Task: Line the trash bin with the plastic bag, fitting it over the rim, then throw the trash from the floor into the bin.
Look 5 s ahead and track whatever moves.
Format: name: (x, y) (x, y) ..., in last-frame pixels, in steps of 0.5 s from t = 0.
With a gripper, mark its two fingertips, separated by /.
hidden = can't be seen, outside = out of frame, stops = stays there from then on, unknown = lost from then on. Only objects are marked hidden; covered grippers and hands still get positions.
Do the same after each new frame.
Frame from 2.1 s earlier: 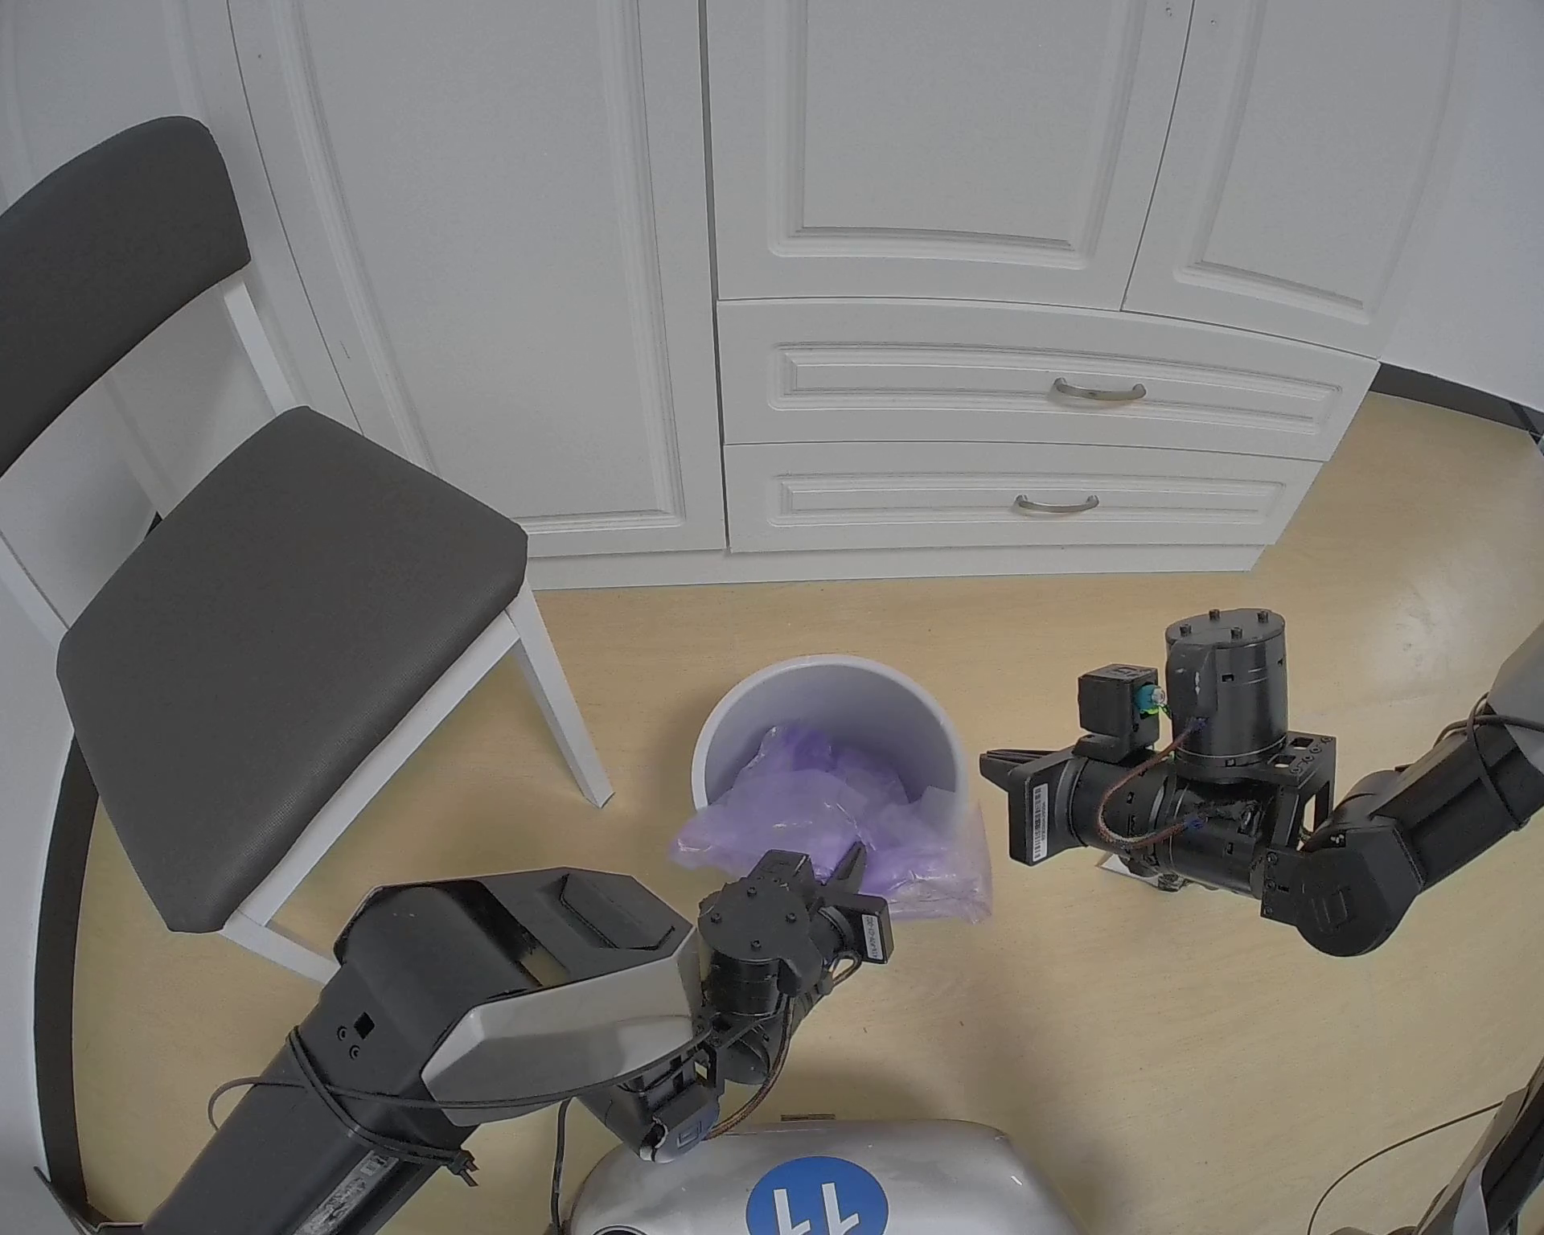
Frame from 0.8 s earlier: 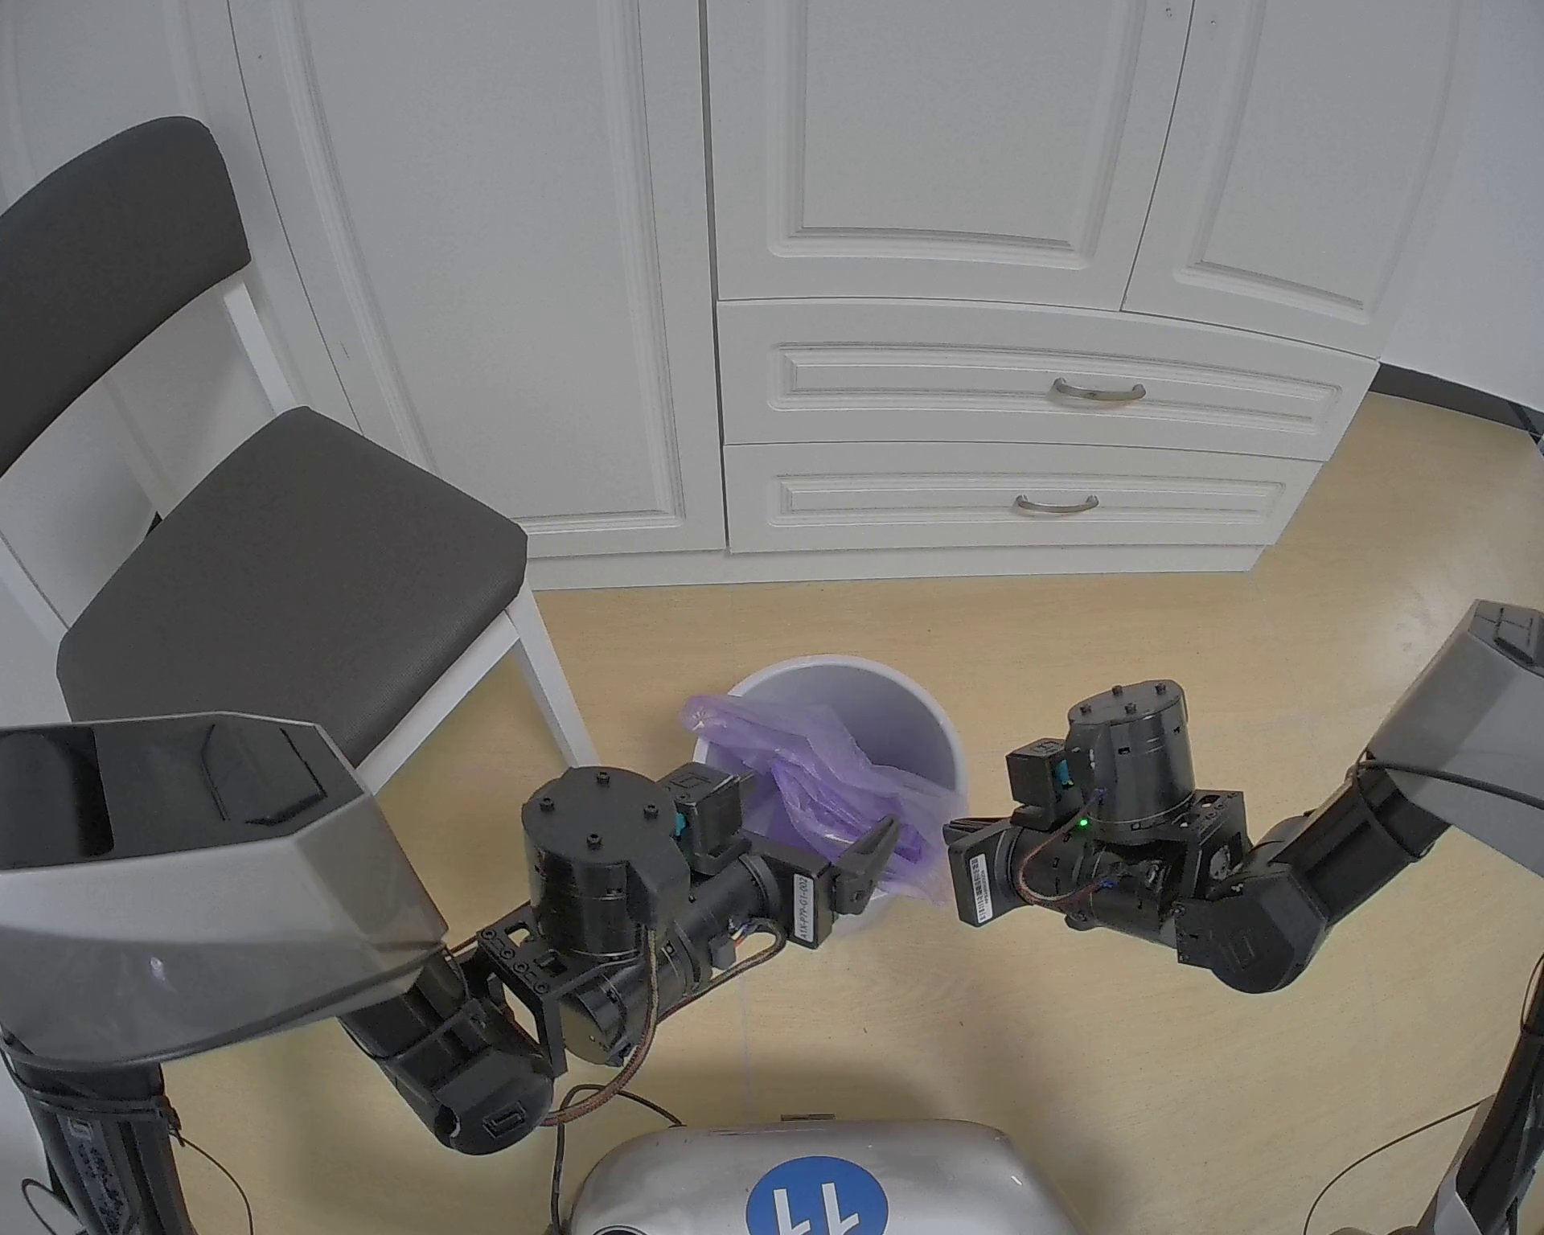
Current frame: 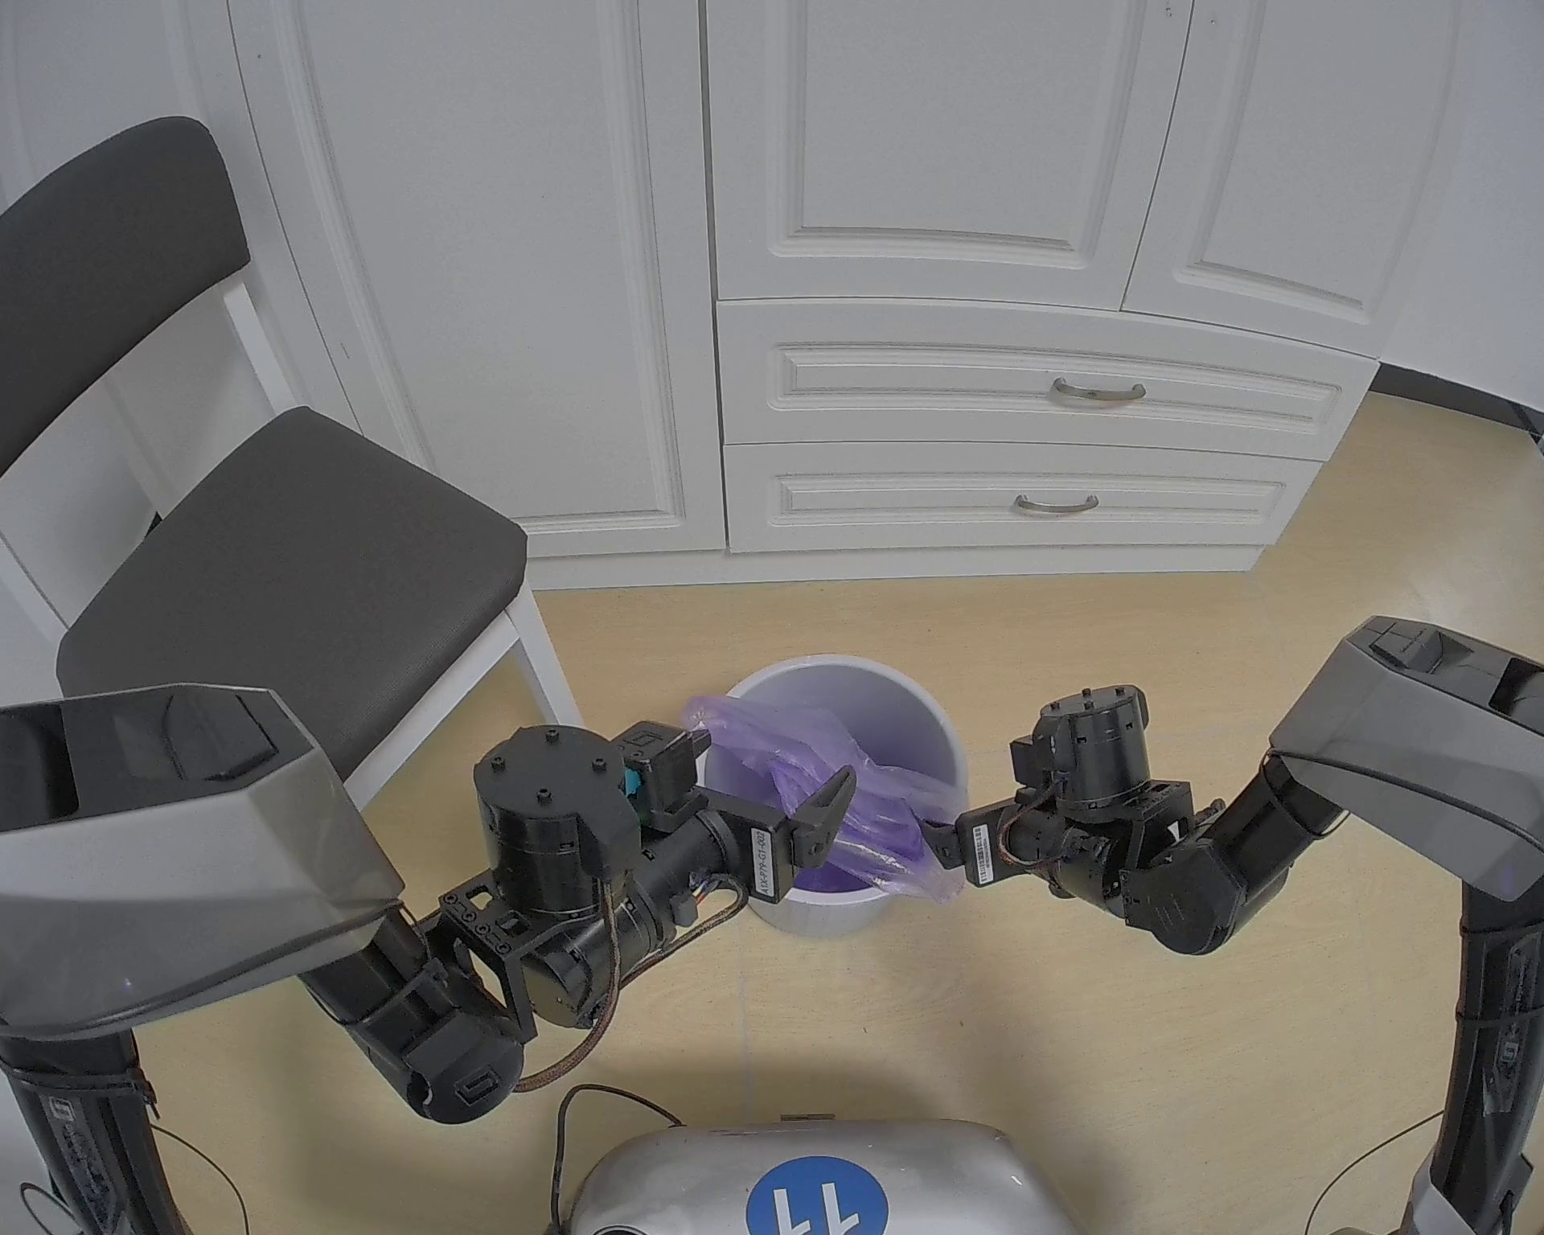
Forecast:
purple plastic bag: (825, 796) (827, 794) (827, 784) (835, 772) (825, 779) (820, 786) (820, 786) (820, 805) (821, 842) stops
robot's left gripper: (706, 741)/(844, 776) (707, 744)/(844, 778) (655, 755)/(781, 787) (650, 746)/(767, 761) (692, 746)/(813, 755) (706, 765)/(830, 781) (765, 833)/(815, 839) (828, 878)/(834, 879) (917, 969)/(924, 970) (902, 930)/(978, 949) (803, 875)/(944, 927)
robot's right gripper: (928, 825)/(1033, 791) (939, 809)/(951, 805) (954, 749)/(960, 747) (972, 730)/(978, 728) (951, 752)/(957, 751) (948, 759)/(954, 757) (943, 765)/(949, 763) stops

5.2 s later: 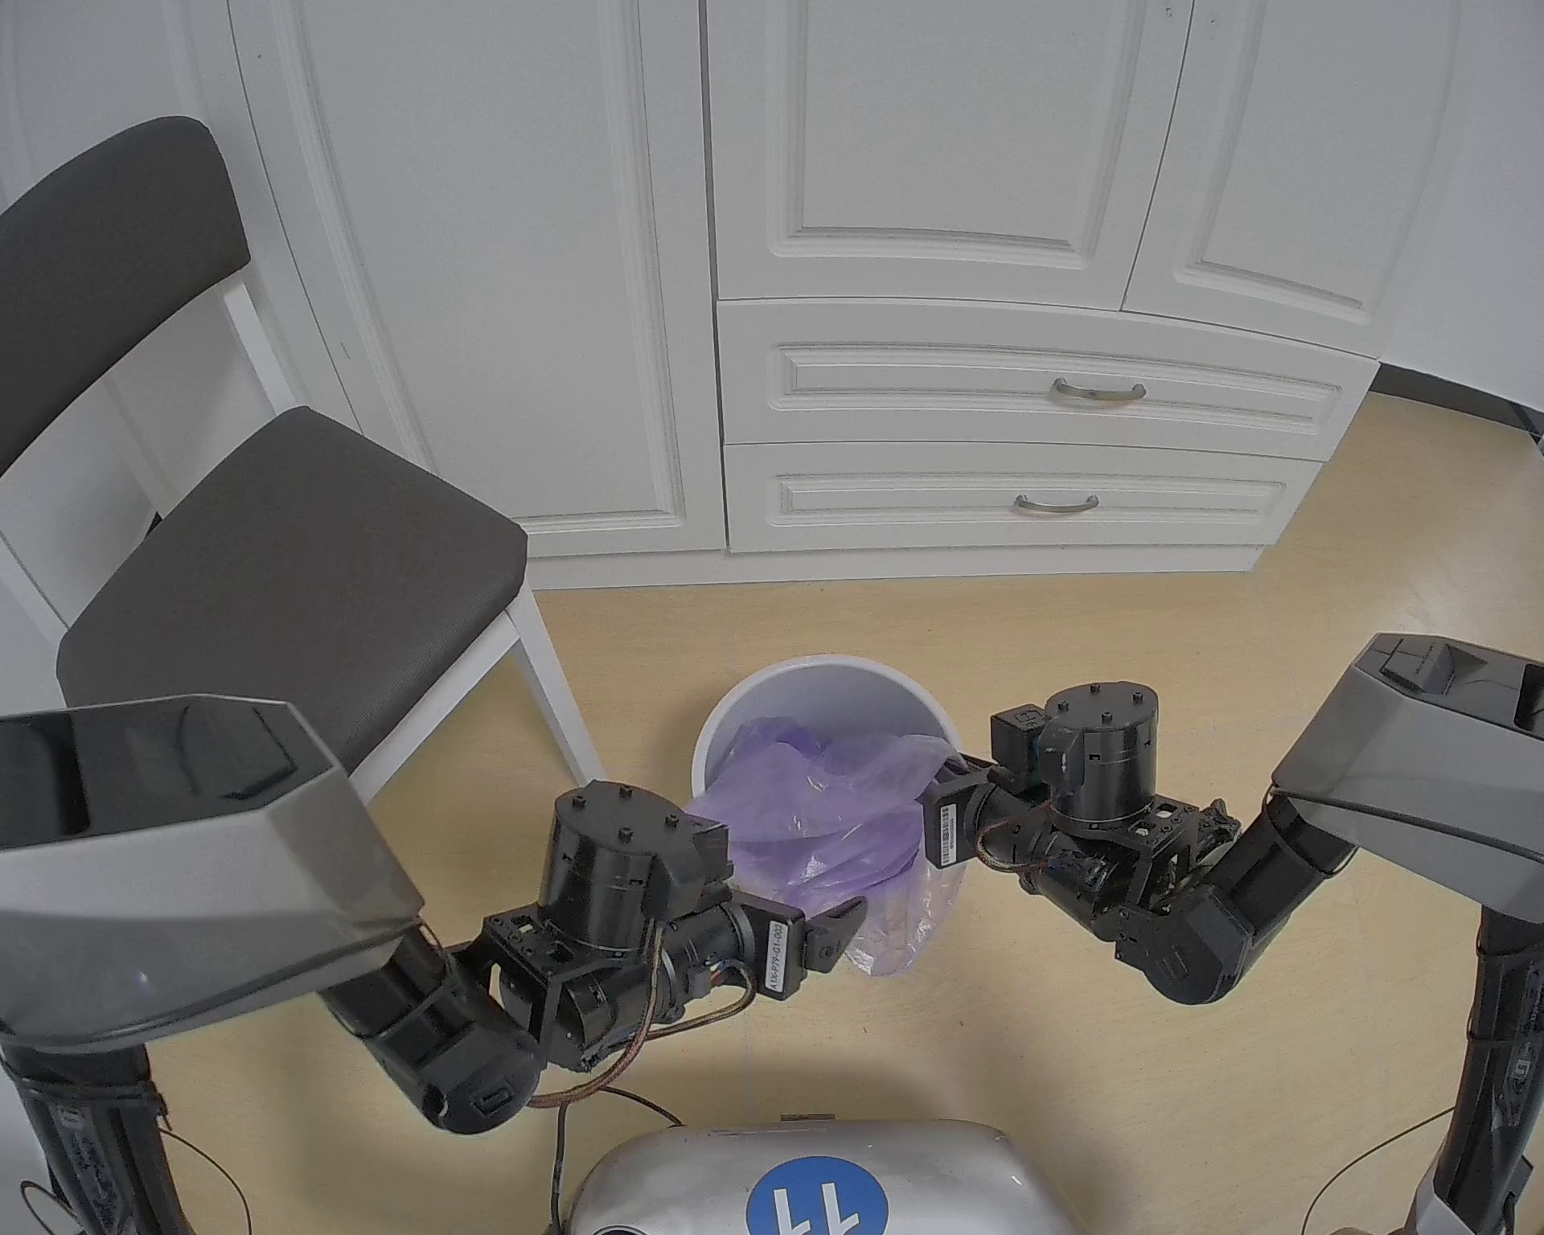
purple plastic bag: (825, 839) (839, 820) (851, 812) (849, 818) (845, 824) (844, 824) (857, 818) (873, 815) (873, 812) (873, 810) (864, 788)
robot's left gripper: (732, 871)/(860, 907) (663, 858)/(778, 864) (678, 817)/(784, 795) (700, 788)/(706, 787) (651, 788)/(657, 789) (637, 781)/(643, 782) (674, 746)/(680, 747) (708, 724)/(714, 724) (697, 710)/(703, 710) (679, 699)/(686, 698) (649, 728)/(655, 728)
robot's right gripper: (938, 761)/(944, 760) (957, 712)/(963, 711) (963, 701)/(969, 700) (975, 720)/(981, 719) (1003, 727)/(1009, 726) (1026, 751)/(1032, 749) (968, 764)/(1069, 720) (982, 841)/(1095, 821) (942, 868)/(1047, 860) (1003, 871)/(1009, 871) (1053, 771)/(1058, 771)

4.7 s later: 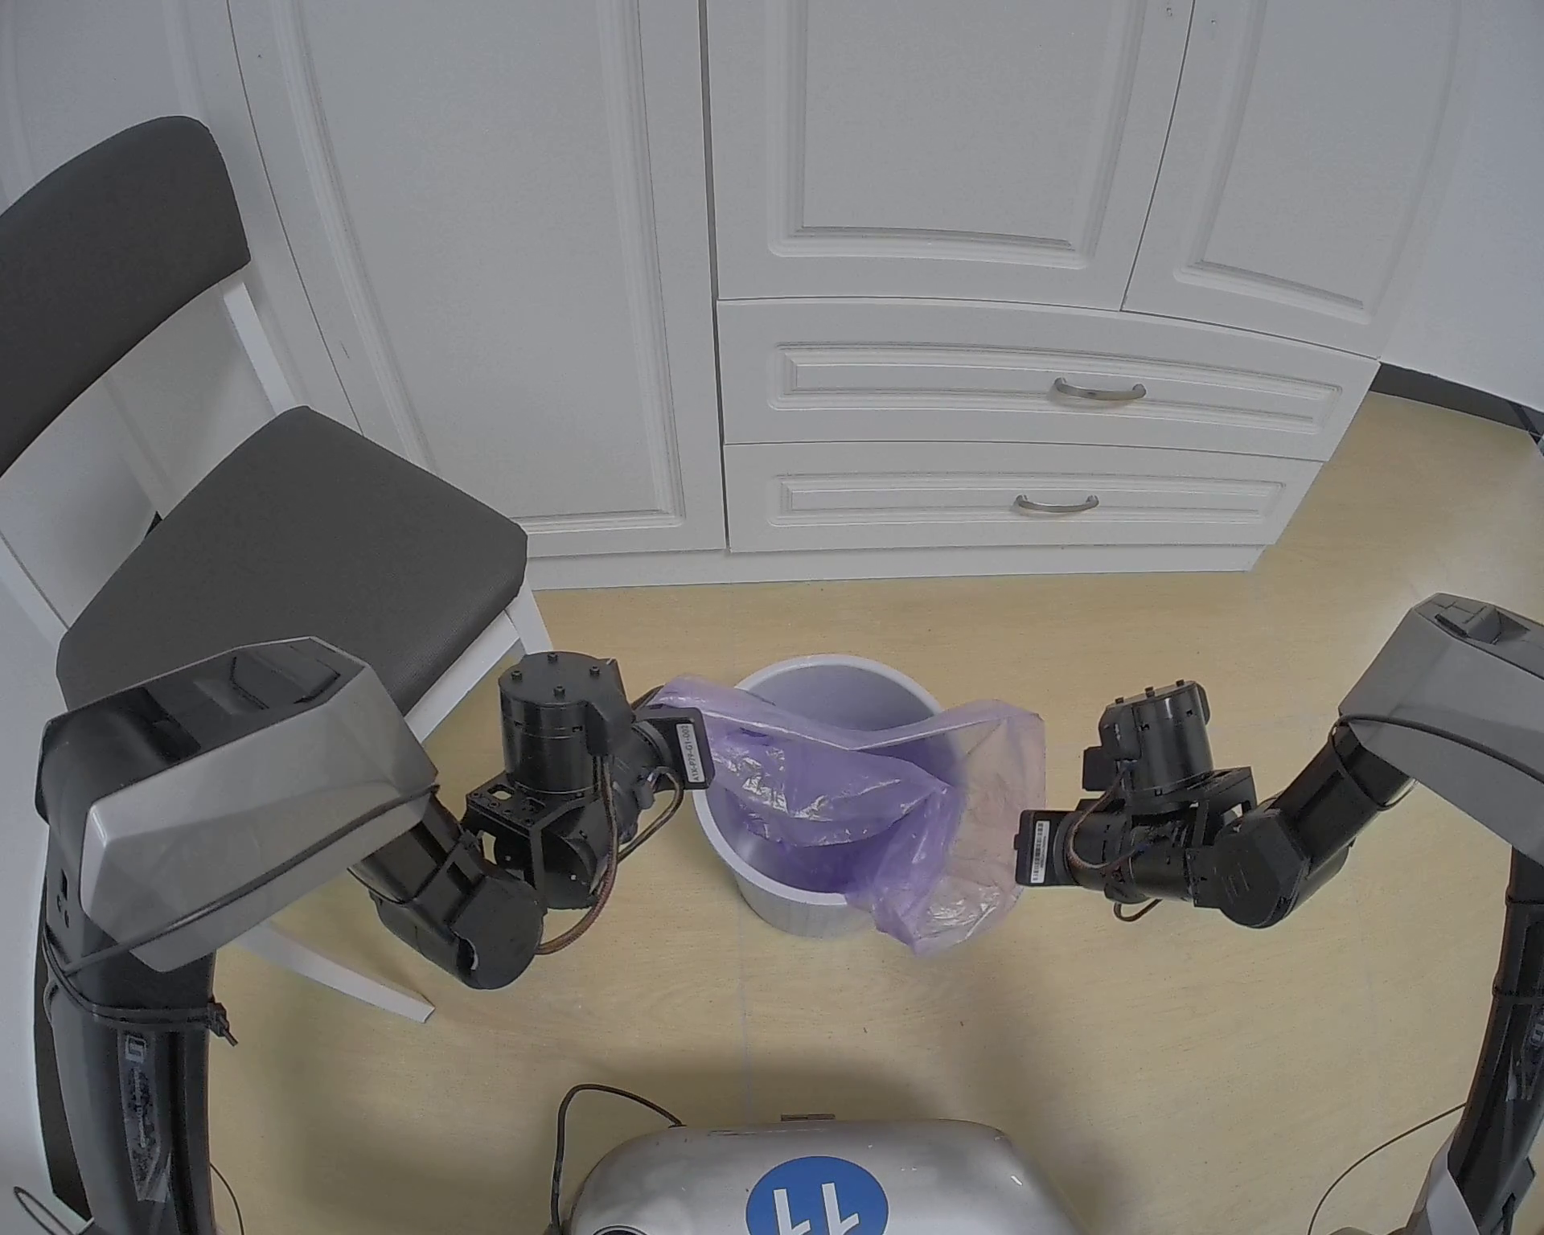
purple plastic bag: (868, 806) (861, 777) (855, 764) (846, 785) (838, 813) (836, 817) (823, 792) (826, 812) stops
robot's left gripper: (662, 698)/(669, 697) (634, 736)/(640, 737) (623, 762)/(628, 763) (589, 761)/(594, 762) (571, 756)/(576, 757) (604, 771)/(609, 773) (589, 696)/(594, 696) (600, 734)/(605, 735) (601, 746)/(606, 746) (594, 741)/(599, 742) (575, 751)/(597, 757)
robot's right gripper: (1021, 841)/(1026, 842) (1063, 714)/(1068, 715) (1101, 673)/(1106, 674) (1101, 732)/(1107, 732) (1116, 771)/(1122, 770) (1077, 803)/(1082, 801) (1047, 761)/(1053, 760) (1049, 799)/(1054, 798) (1018, 821)/(1114, 795) (933, 814)/(1043, 735) (761, 823)/(860, 728)

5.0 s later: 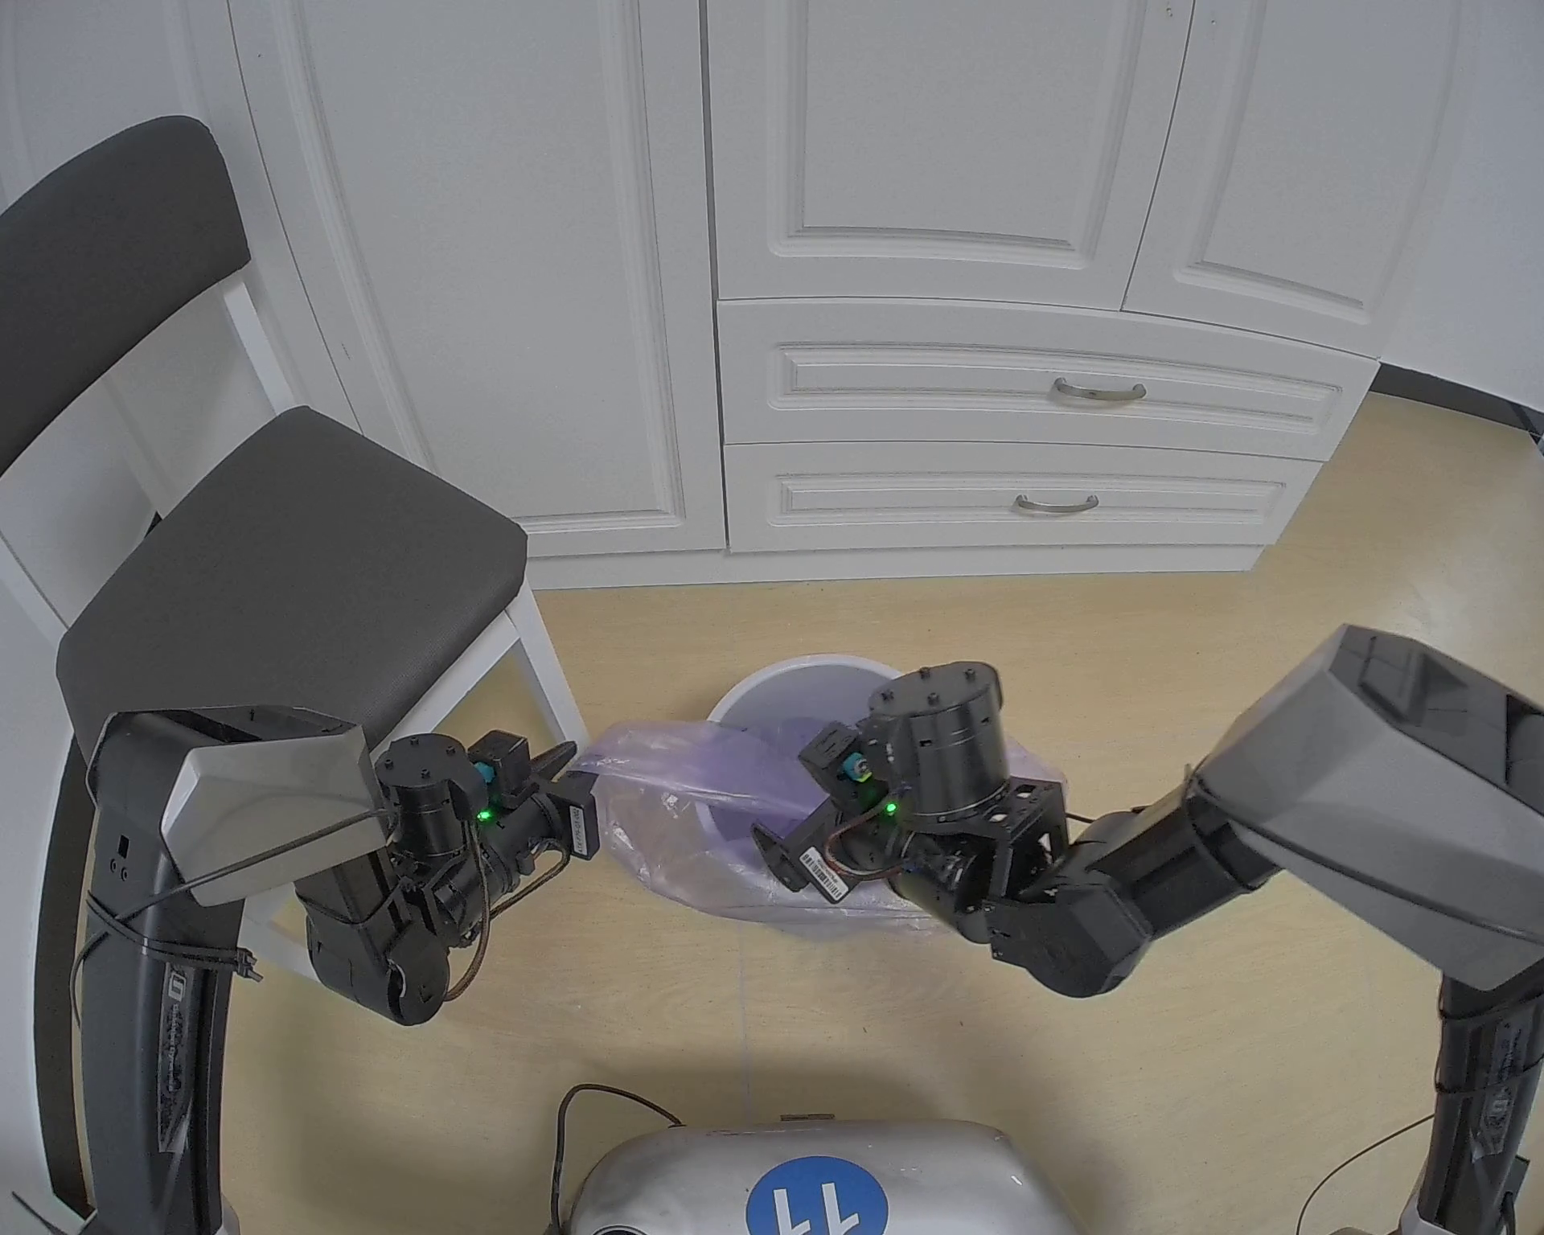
purple plastic bag: (827, 818) (827, 818) (830, 815) (828, 791) (825, 767) (832, 753) (837, 762) stops
robot's left gripper: (575, 751)/(597, 757) (530, 756)/(630, 785) (525, 750)/(624, 779) (520, 737)/(620, 764) (515, 718)/(616, 741) (518, 706)/(620, 730) (523, 708)/(627, 733) (580, 716)/(684, 742) (609, 630)/(714, 638) (613, 609)/(713, 605) (626, 643)/(721, 631)
robot's right gripper: (761, 823)/(860, 728) (763, 845)/(853, 759) (789, 806)/(860, 745) (816, 684)/(821, 681) (841, 603)/(847, 601) (832, 546)/(936, 523) (859, 673)/(973, 649) (923, 715)/(1038, 713) (951, 699)/(1053, 713) (984, 647)/(1075, 675) (991, 653)/(1071, 688)

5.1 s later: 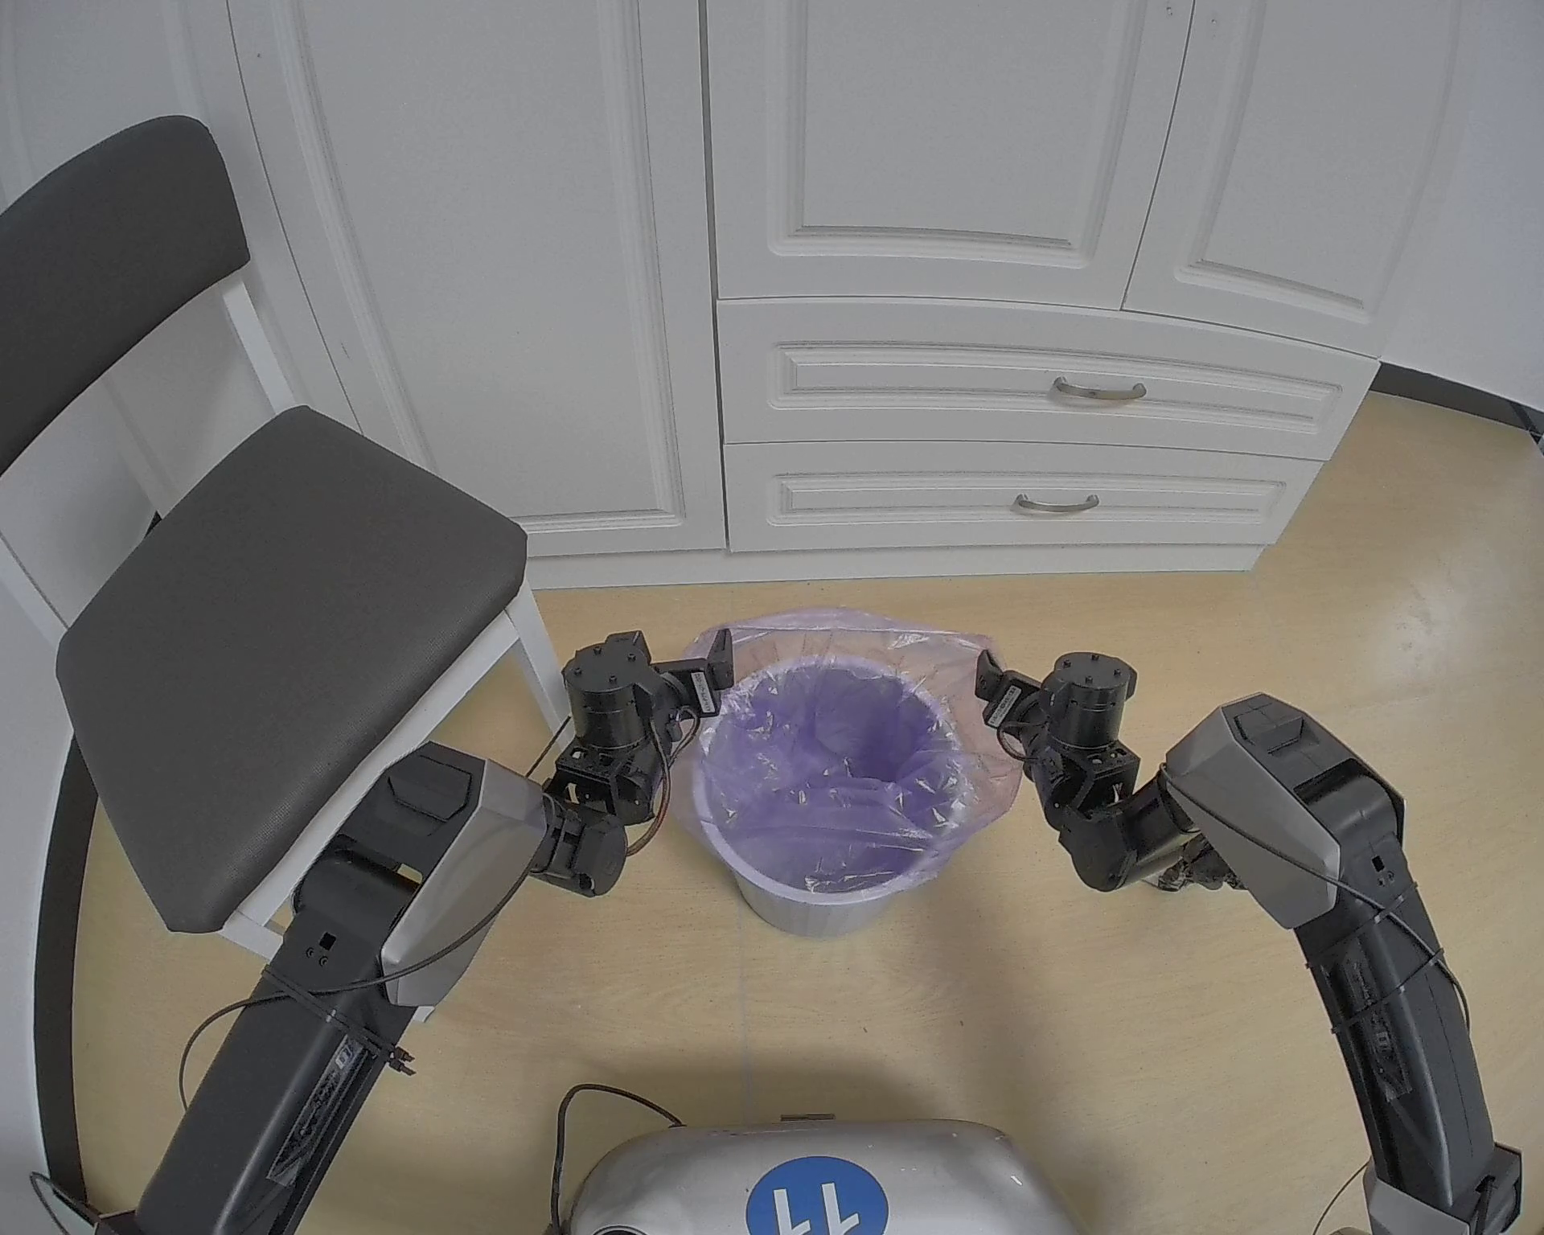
purple plastic bag: (844, 757) (836, 763) (832, 773) (829, 782) (827, 789) (827, 791) stops
robot's left gripper: (627, 644)/(721, 633) (610, 649)/(703, 637) (601, 658)/(695, 646) (573, 698)/(673, 700) (563, 748)/(660, 754) (577, 764)/(672, 766) (567, 762)/(661, 762) (548, 747)/(650, 761) (541, 696)/(649, 710) (548, 628)/(657, 653) (551, 621)/(660, 652)
robot's right gripper: (988, 656)/(1067, 691) (968, 693)/(1048, 725) (971, 709)/(1052, 740) (973, 709)/(1057, 736) (974, 750)/(1060, 769) (978, 747)/(1061, 768) (994, 751)/(1076, 773) (1008, 724)/(1100, 742) (936, 716)/(1042, 728) (885, 678)/(891, 677) (845, 765)/(851, 764)

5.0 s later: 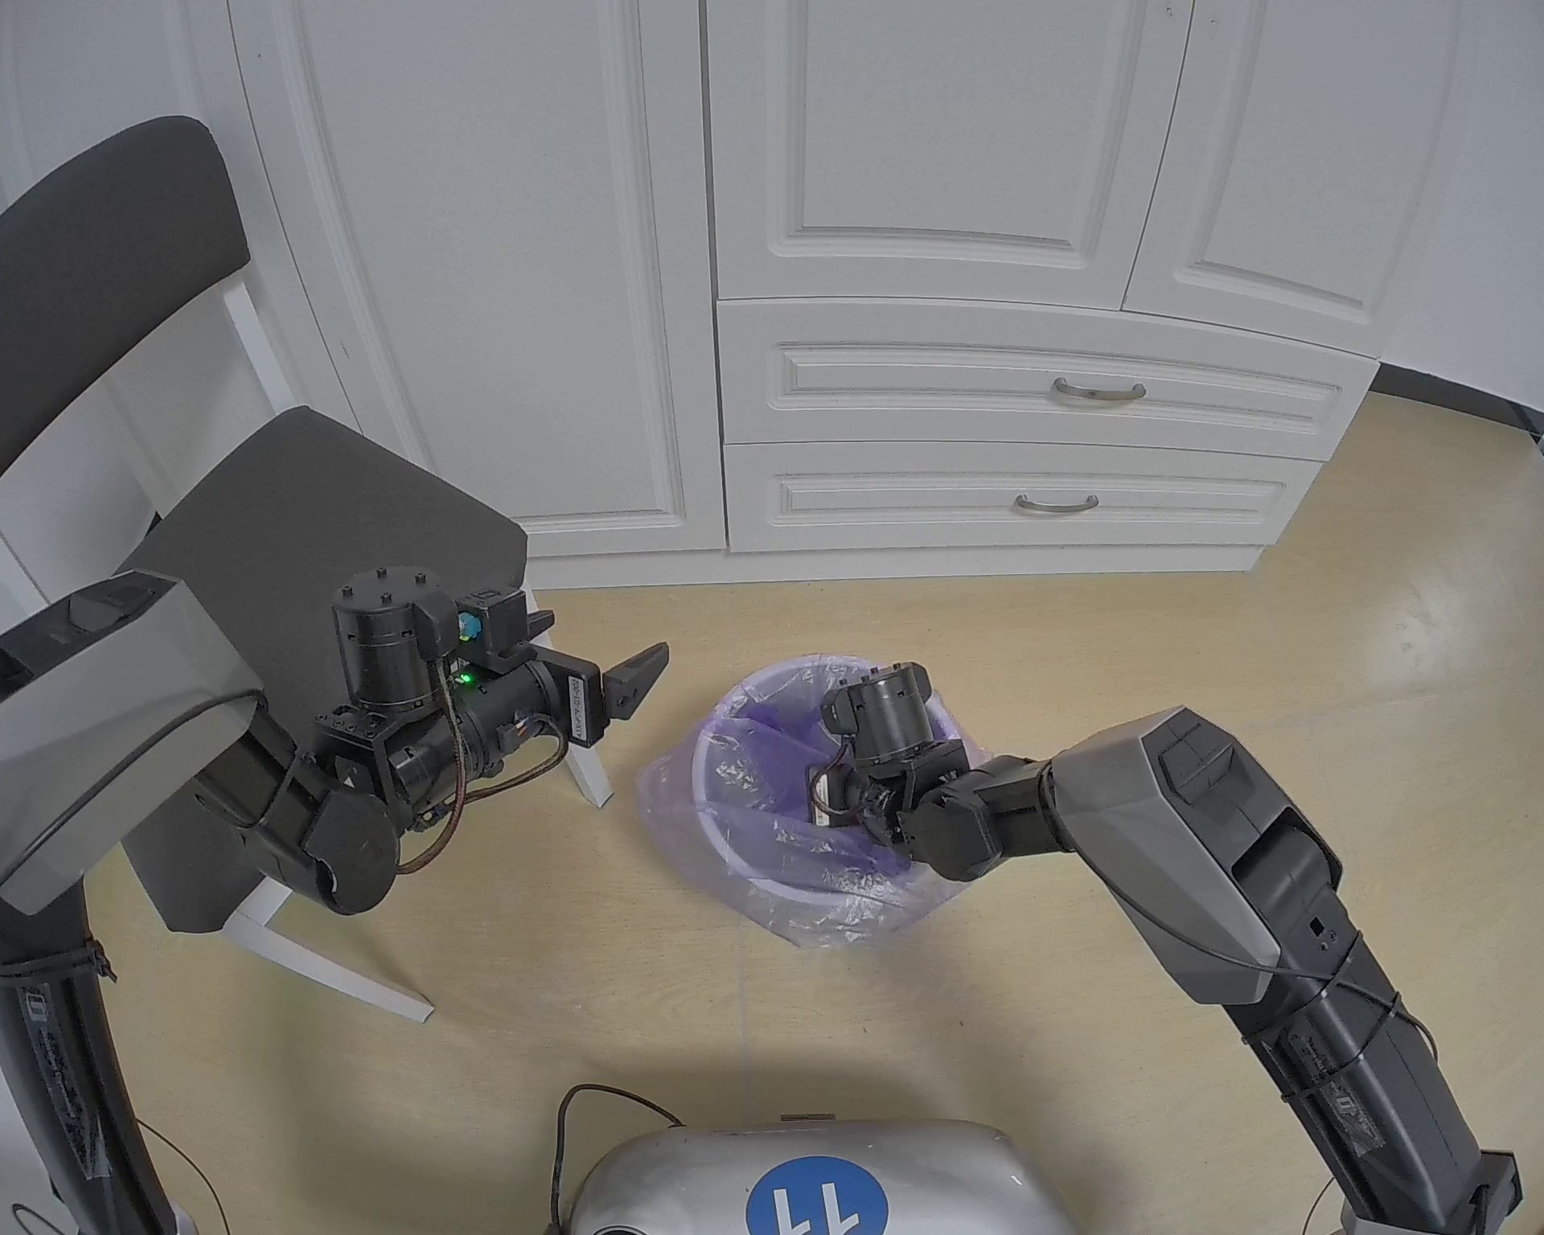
robot's left gripper: (551, 621)/(660, 652) (549, 617)/(658, 648) (549, 618)/(657, 648) (551, 622)/(659, 653) (553, 627)/(661, 658) (554, 626)/(662, 657) (554, 649)/(660, 683) (536, 752)/(633, 795) (551, 783)/(641, 822) (590, 746)/(678, 782) (592, 797)/(681, 826)
robot's right gripper: (848, 775)/(854, 774) (842, 841)/(848, 840) (813, 787)/(819, 787) (757, 826)/(763, 825) (788, 744)/(794, 743) (738, 759)/(743, 758) (799, 703)/(805, 703) (950, 734)/(957, 734) (1069, 732)/(1074, 733) (1033, 764)/(1038, 766) (982, 821)/(986, 822)

